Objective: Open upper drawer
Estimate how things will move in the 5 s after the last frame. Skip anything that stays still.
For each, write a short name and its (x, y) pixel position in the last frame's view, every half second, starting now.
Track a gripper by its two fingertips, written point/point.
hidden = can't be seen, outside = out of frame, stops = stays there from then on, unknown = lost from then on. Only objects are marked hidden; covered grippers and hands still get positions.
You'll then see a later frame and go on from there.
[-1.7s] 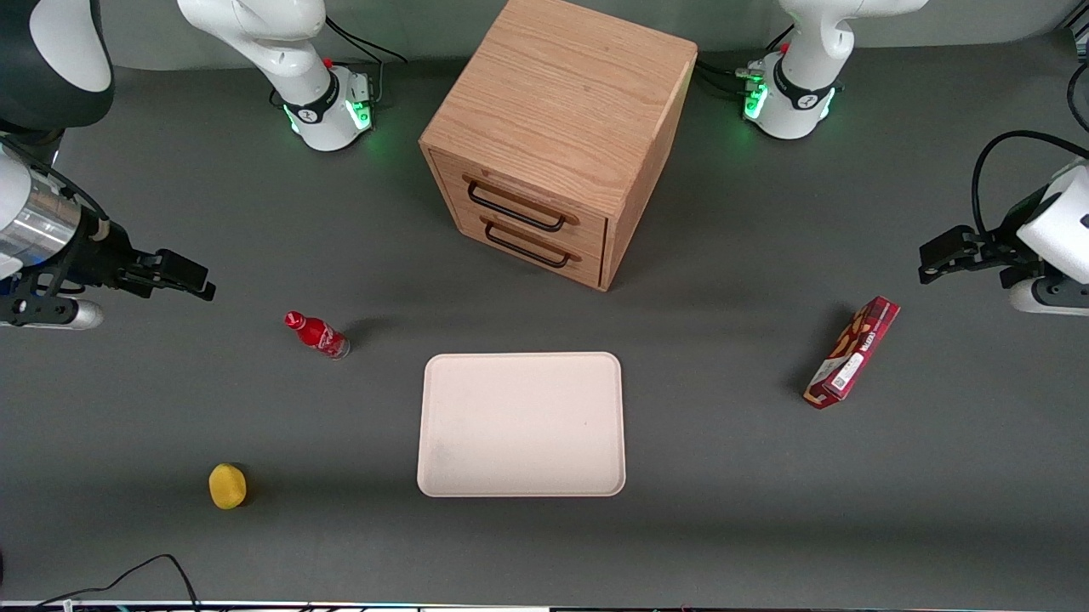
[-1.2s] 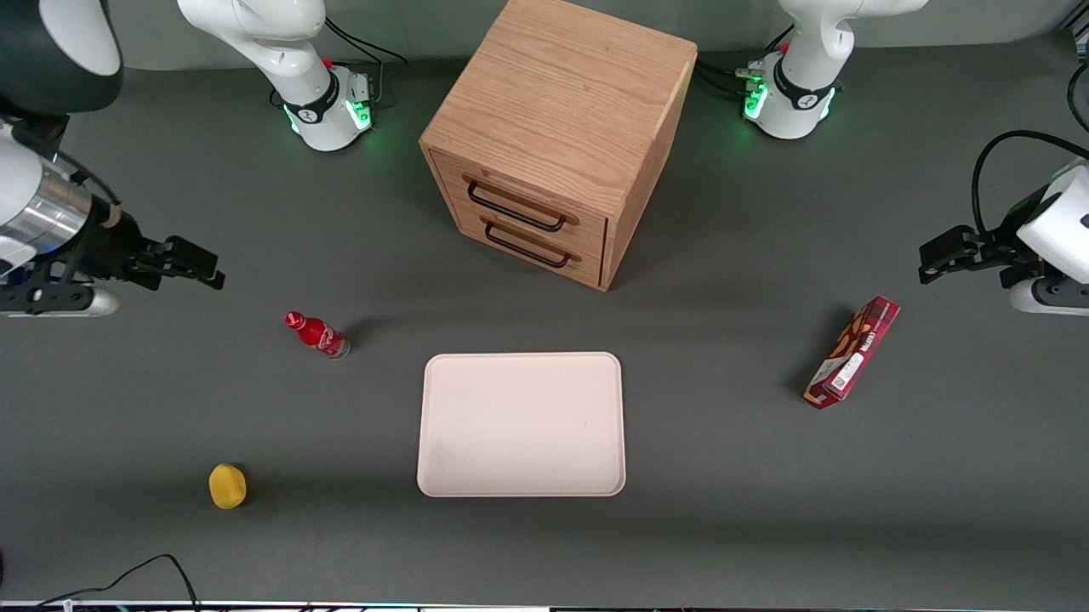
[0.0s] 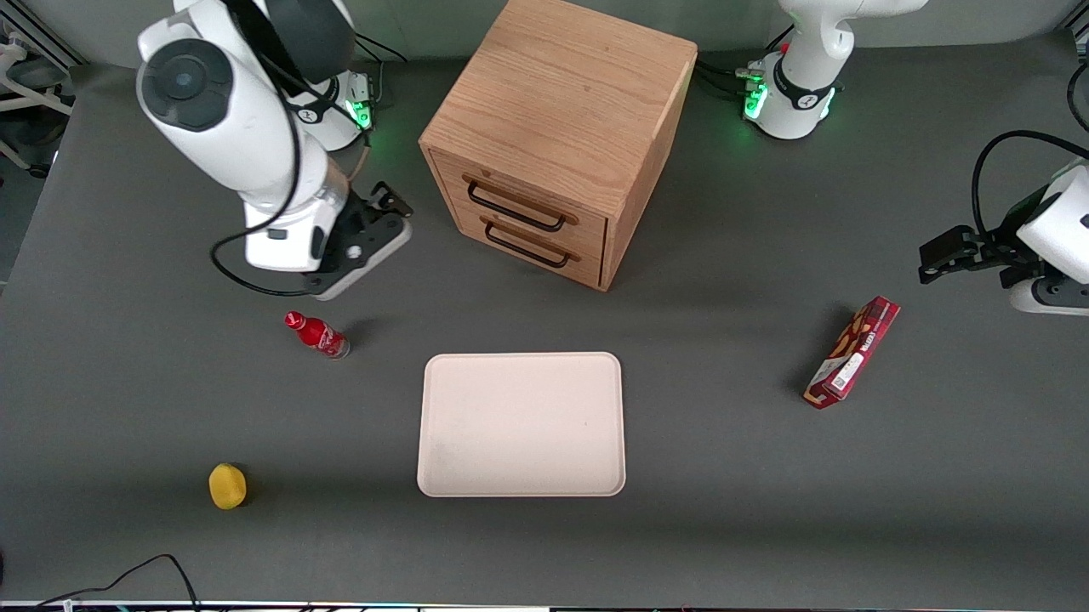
gripper: (351, 277)/(402, 237) (399, 284)/(441, 239) (437, 283)/(467, 231) (473, 266)/(496, 211) (490, 262)/(511, 208) (494, 267)/(514, 214) (497, 268)/(516, 216) (500, 270)/(519, 219) (502, 265)/(521, 214) stops

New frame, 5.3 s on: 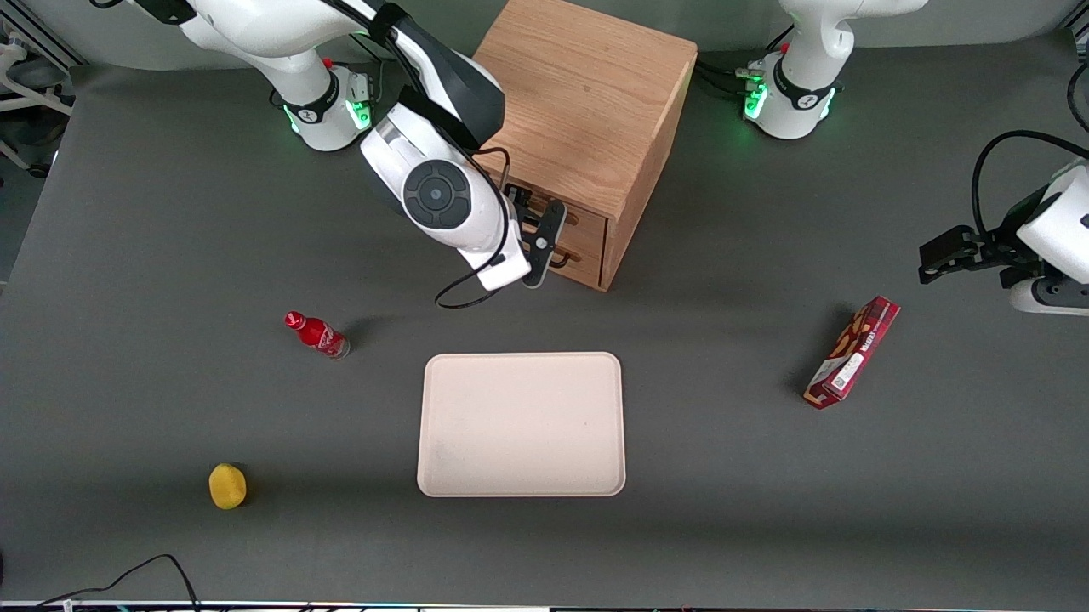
upper wooden drawer: (551, 141) (550, 142) (550, 143) (543, 157) (536, 170) (528, 185) (523, 195) (518, 205) (512, 216) (507, 226) (502, 236)
gripper: (507, 265)/(524, 215) (507, 267)/(525, 218) (503, 273)/(522, 224) (491, 289)/(511, 241) (480, 303)/(502, 254) (470, 317)/(494, 269) (462, 332)/(488, 284) (457, 338)/(483, 290) (451, 349)/(477, 300) (438, 360)/(465, 311) (429, 369)/(457, 320)

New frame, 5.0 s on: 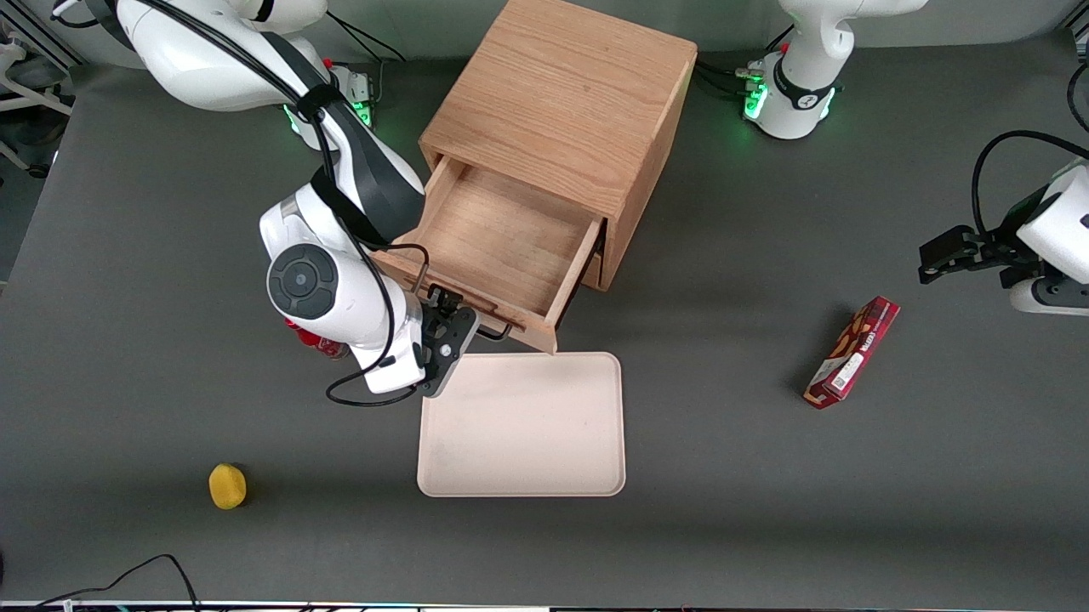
upper wooden drawer: (502, 236) (499, 243) (495, 250) (487, 264) (482, 275) stops
gripper: (429, 370)/(457, 321) (429, 379)/(458, 330) (428, 389)/(457, 340) (414, 404)/(446, 355) (401, 414)/(435, 366) (382, 426)/(420, 376) (322, 409)/(370, 358) (224, 379)/(281, 336) (148, 329)/(211, 314) (119, 272)/(183, 268) (132, 242)/(198, 241)

